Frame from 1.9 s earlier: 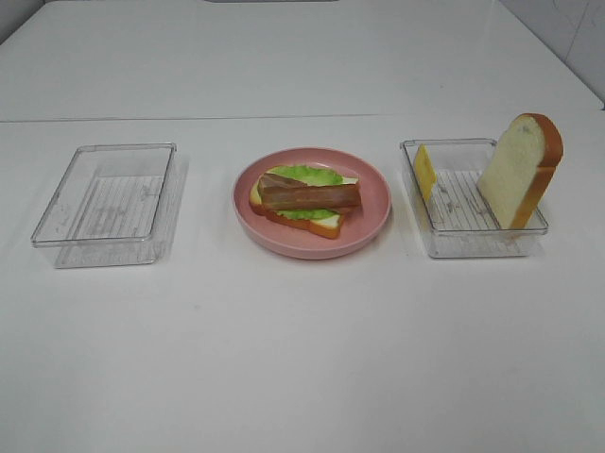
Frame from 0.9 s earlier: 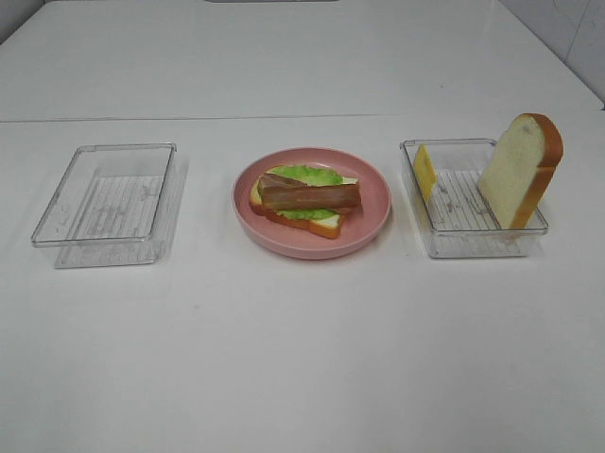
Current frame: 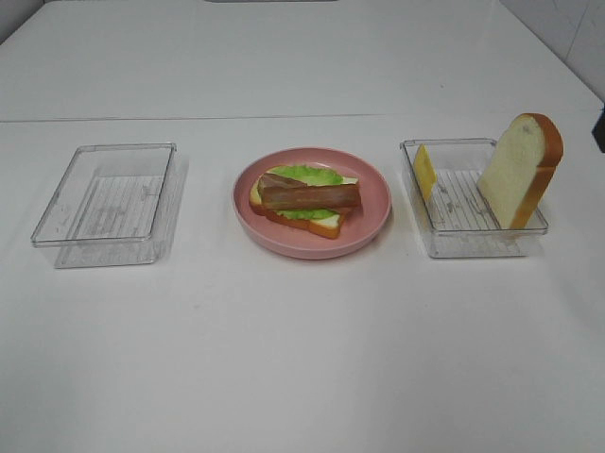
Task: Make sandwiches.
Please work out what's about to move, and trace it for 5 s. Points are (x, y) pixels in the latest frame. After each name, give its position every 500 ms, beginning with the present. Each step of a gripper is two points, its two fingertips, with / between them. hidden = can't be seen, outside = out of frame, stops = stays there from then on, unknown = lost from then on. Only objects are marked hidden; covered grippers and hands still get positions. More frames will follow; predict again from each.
yellow cheese slice: (424, 176) (424, 176) (424, 176) (424, 176) (424, 176) (424, 177) (423, 161) (419, 121) (404, 92) (304, 92) (265, 136)
right gripper: (603, 152)/(603, 123) (473, 123)/(566, 93) (423, 139)/(509, 121) (395, 159)/(475, 145) (406, 169)/(459, 157) (416, 180)/(442, 169) (423, 168)/(432, 159) (423, 123)/(431, 115) (407, 91)/(415, 84) (309, 94)/(316, 87) (267, 138)/(274, 131)

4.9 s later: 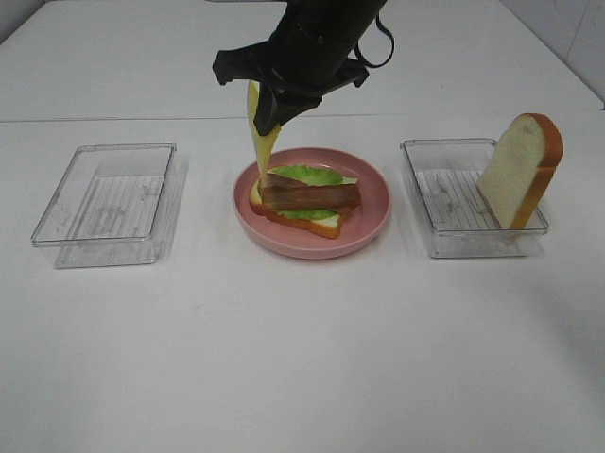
yellow cheese slice: (263, 131) (275, 154) (287, 177) (295, 188) stops
plain white bread slice: (521, 171) (521, 171) (521, 171) (521, 171) (521, 171) (521, 171) (521, 171) (521, 171) (523, 164) (527, 152) (522, 128)
right gripper: (263, 134)/(270, 127) (284, 152)/(290, 146) (305, 171)/(311, 164) (302, 185)/(336, 167) (305, 165)/(371, 129) (352, 122)/(423, 86) (413, 119)/(488, 99) (475, 117)/(553, 111) (505, 118)/(572, 116) (514, 122)/(559, 116) (514, 110)/(541, 102)

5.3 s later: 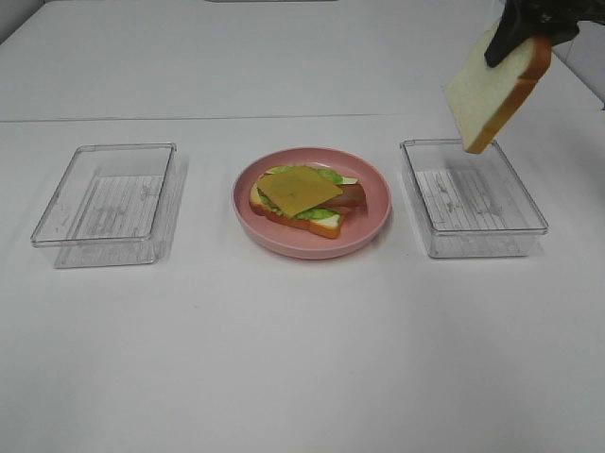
plain white bread slice: (497, 86) (351, 101) (285, 148) (287, 168) (296, 187) (300, 192) stops
right gripper: (492, 65)/(521, 59) (343, 83)/(371, 76) (279, 130)/(308, 125) (282, 149)/(310, 143) (286, 160)/(341, 148) (322, 143)/(387, 117) (360, 98)/(435, 66) outside outside outside outside

